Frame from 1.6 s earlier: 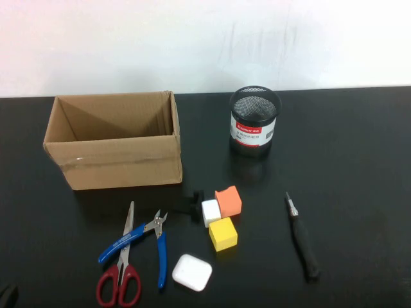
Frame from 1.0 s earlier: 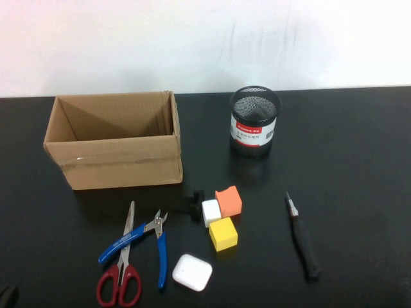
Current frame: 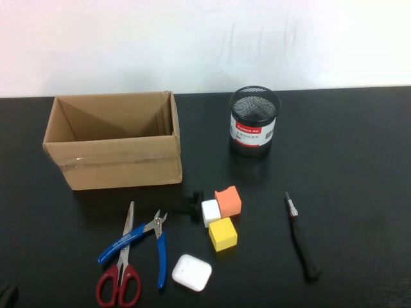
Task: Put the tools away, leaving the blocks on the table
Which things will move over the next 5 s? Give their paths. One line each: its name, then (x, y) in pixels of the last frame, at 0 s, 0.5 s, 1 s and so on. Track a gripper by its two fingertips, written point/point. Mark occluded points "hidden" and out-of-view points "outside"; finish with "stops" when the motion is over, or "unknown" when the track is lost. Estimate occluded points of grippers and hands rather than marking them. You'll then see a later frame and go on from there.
black-handled screwdriver: (304, 241) (304, 241) (304, 241) (304, 241) (304, 241) (304, 241) (304, 224) (303, 140) (290, 84) (274, 65) (265, 65)
robot's right gripper: outside outside outside (356, 93)/(356, 93) (282, 184)/(304, 177) (284, 198)/(304, 194) (296, 222)/(299, 221) (293, 92)/(293, 92) (292, 40)/(292, 40) (271, 11)/(271, 11) (264, 24)/(267, 23)

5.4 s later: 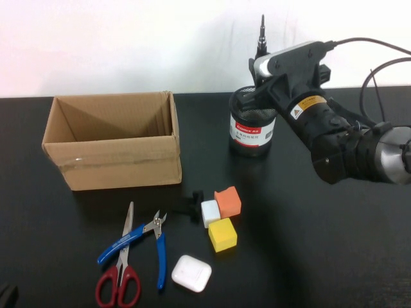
black-handled screwdriver: (261, 67) (253, 90) (244, 113) stops
robot's left gripper: (9, 295)/(9, 295) (9, 295)/(9, 295) (9, 295)/(9, 295) (9, 295)/(9, 295) (9, 295)/(9, 295) (9, 295)/(9, 295) (9, 295)/(9, 295) (9, 295)/(9, 295) (8, 295)/(8, 295) outside outside
robot's right gripper: (258, 28)/(269, 25) (257, 33)/(276, 27) outside outside (392, 9)/(392, 9) outside outside stops

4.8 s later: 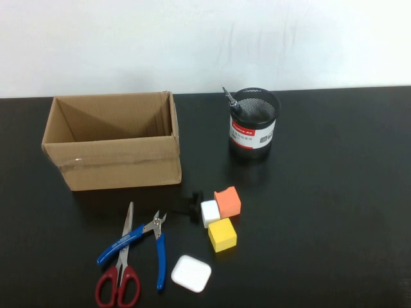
blue-handled cutting pliers: (142, 244) (142, 244) (142, 244) (142, 244) (142, 244) (142, 244) (144, 242) (147, 239) (146, 221) (133, 153) (124, 127)
white earbud case: (192, 273) (192, 273) (192, 273) (192, 273) (192, 273) (192, 273) (198, 272) (205, 270) (211, 269) stops
robot's left gripper: outside outside outside (28, 175)/(28, 175) (100, 221)/(119, 230) (125, 222)/(143, 234) (128, 232)/(145, 244) (136, 238)/(140, 241) (135, 220)/(138, 223) (110, 119)/(115, 122) (111, 57)/(116, 60)

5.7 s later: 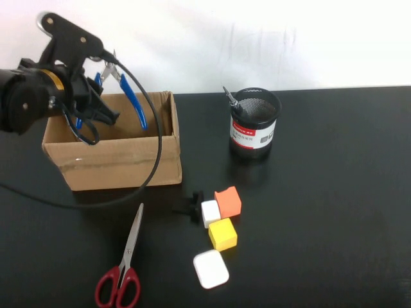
blue-handled cutting pliers: (112, 91) (118, 131) (119, 130) (119, 130) (119, 130) (119, 130) (119, 130) (119, 130) (119, 130) (119, 130) hidden
red-handled scissors: (123, 268) (123, 268) (123, 268) (123, 268) (123, 268) (119, 267) (116, 236) (91, 132) (90, 80) (95, 101) hidden
robot's left gripper: (93, 89)/(98, 92) (87, 90)/(103, 99) (52, 141)/(68, 145) (91, 226)/(110, 228) (127, 245)/(147, 249) (120, 257)/(139, 260) (130, 248)/(135, 249) (76, 114)/(82, 118) (91, 59)/(95, 64) (111, 89)/(113, 95) (111, 81)/(120, 100)

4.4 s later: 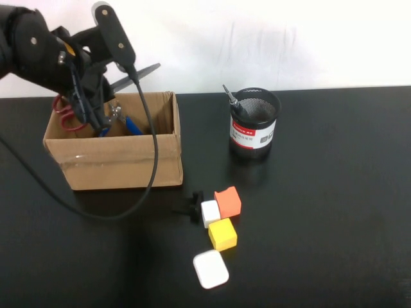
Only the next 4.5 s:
robot's left gripper: (107, 91)/(110, 97) (113, 83)/(121, 99) (77, 42)/(78, 43) outside outside outside outside (1, 283)/(1, 283) outside outside

